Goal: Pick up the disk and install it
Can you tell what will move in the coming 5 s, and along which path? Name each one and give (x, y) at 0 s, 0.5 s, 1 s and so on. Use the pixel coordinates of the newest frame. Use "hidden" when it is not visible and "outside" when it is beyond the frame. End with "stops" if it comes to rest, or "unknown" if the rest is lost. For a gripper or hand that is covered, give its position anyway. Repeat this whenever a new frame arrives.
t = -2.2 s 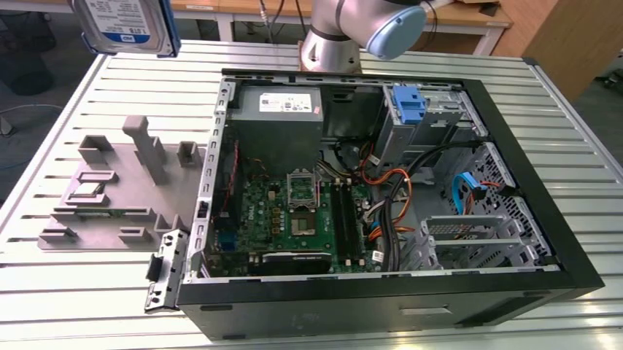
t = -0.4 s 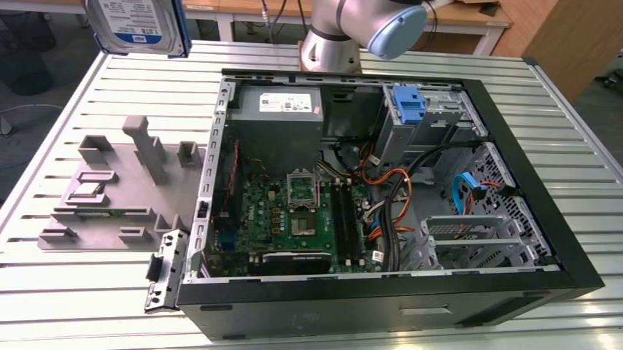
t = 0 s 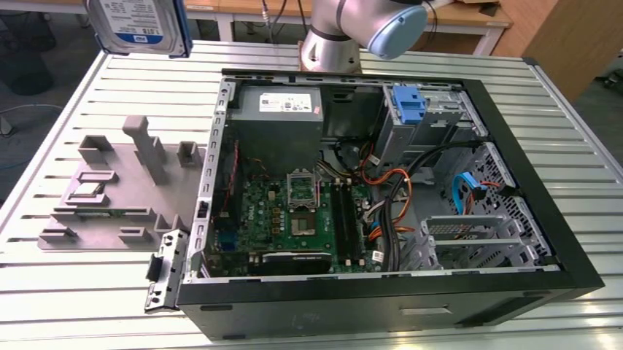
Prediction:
hard disk in blue caddy: (138, 23) (140, 23) (142, 23) (143, 23) (144, 23) (146, 23) (147, 23) (148, 23) stops

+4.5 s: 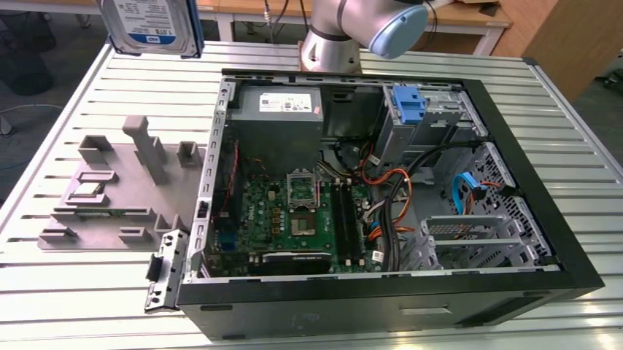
hard disk in blue caddy: (151, 23) (152, 23) (153, 23) (153, 23) (156, 24) (160, 24) (162, 24) (163, 24) (165, 24) stops

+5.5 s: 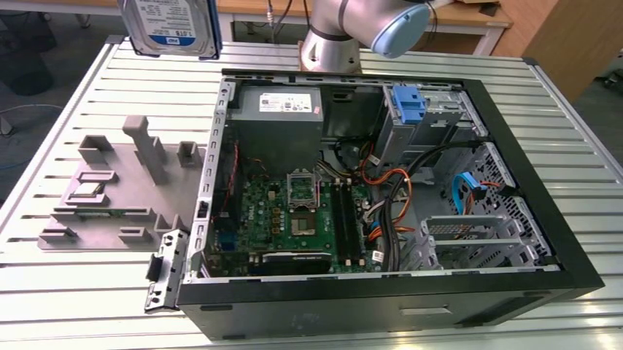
hard disk in blue caddy: (170, 24) (171, 24) (172, 24) (173, 24) (174, 24) (175, 24) (176, 24) (178, 24) (181, 25) (185, 25) (189, 25)

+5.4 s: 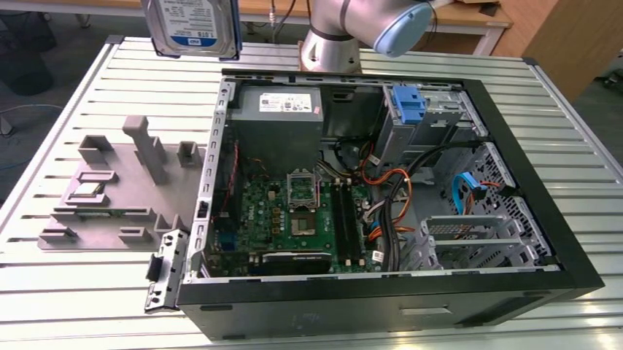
hard disk in blue caddy: (192, 25) (193, 25) (195, 25) (197, 25) (199, 25) (201, 25) (203, 25) (205, 25) (206, 25) stops

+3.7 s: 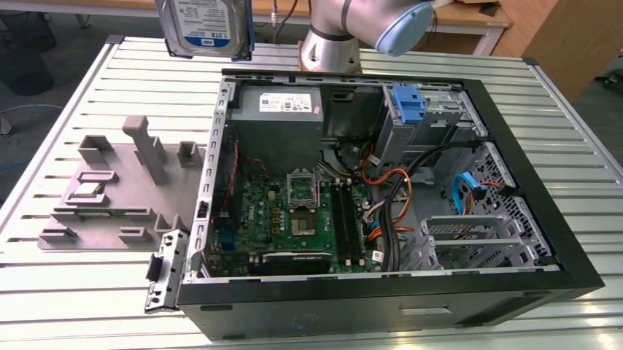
hard disk in blue caddy: (205, 25) (207, 25) (209, 25) (211, 25) (214, 25) (217, 25) (220, 25) (222, 25) (225, 25) (228, 25) (231, 25)

